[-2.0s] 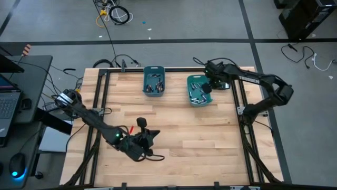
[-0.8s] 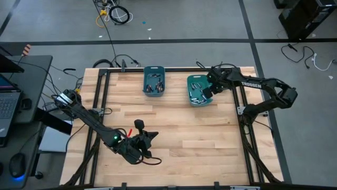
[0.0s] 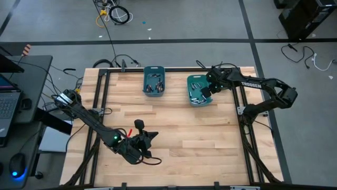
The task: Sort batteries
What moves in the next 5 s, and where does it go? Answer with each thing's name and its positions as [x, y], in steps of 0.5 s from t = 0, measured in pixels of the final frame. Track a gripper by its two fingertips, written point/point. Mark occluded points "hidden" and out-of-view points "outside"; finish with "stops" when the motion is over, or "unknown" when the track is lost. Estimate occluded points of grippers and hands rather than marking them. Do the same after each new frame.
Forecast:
teal bin with silver batteries: [200, 90] [200, 90] [198, 91] [196, 91] [195, 91] [195, 91] [195, 91] [193, 90] [191, 89] stops
robot's right gripper: [210, 90]/[210, 90] [210, 89]/[210, 89] [208, 90]/[208, 90] [205, 90]/[205, 90] [208, 88]/[208, 88] [208, 98]/[208, 98] [209, 110]/[209, 110] [208, 103]/[208, 103] [206, 98]/[206, 98] [207, 94]/[207, 94] [208, 99]/[208, 99]

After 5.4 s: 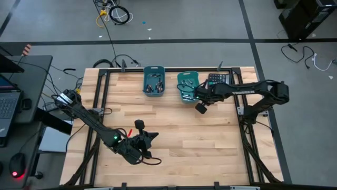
teal bin with silver batteries: [189, 87] [187, 85] [183, 82] stops
robot's left gripper: [158, 133]/[158, 133] [158, 133]/[158, 133] [158, 133]/[158, 133] [160, 134]/[160, 134] [165, 138]/[165, 138] [167, 135]/[167, 135] stops
robot's right gripper: [205, 100]/[205, 100] [202, 96]/[202, 96] [198, 90]/[198, 90] [201, 89]/[201, 89] [202, 85]/[202, 85] [201, 82]/[201, 82] [202, 83]/[202, 83] [198, 87]/[198, 87] [195, 88]/[195, 88] [198, 84]/[198, 84] [193, 88]/[193, 88]

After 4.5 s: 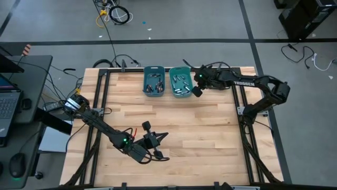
robot's left gripper: [168, 133]/[168, 133] [168, 133]/[168, 133] [168, 133]/[168, 133] [168, 133]/[168, 133] [169, 132]/[169, 132] [175, 126]/[175, 126] [174, 123]/[174, 123] [173, 121]/[173, 121] stops
robot's right gripper: [198, 84]/[198, 84] [193, 88]/[193, 88] [190, 89]/[190, 89] [189, 86]/[189, 86] [193, 79]/[193, 79] [190, 76]/[190, 76] [191, 79]/[191, 79] [191, 80]/[191, 80] [190, 79]/[190, 79] [189, 81]/[189, 81] [186, 78]/[186, 78]

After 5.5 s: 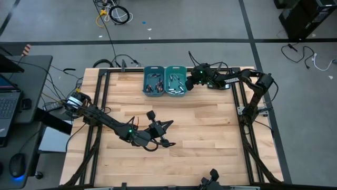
robot's left gripper: [173, 121]/[173, 121] [173, 121]/[173, 121] [179, 133]/[179, 133] [183, 122]/[183, 122] [169, 107]/[169, 107] [139, 100]/[139, 100] [137, 106]/[137, 106] [136, 110]/[136, 110] [137, 106]/[137, 106] [126, 107]/[126, 107] [131, 116]/[131, 116]
robot's right gripper: [186, 78]/[186, 78] [188, 77]/[188, 77] [188, 81]/[188, 81] [192, 106]/[192, 106] [201, 103]/[201, 103] [216, 101]/[216, 101] [222, 105]/[222, 105] [215, 110]/[215, 110] [211, 111]/[211, 111] stops

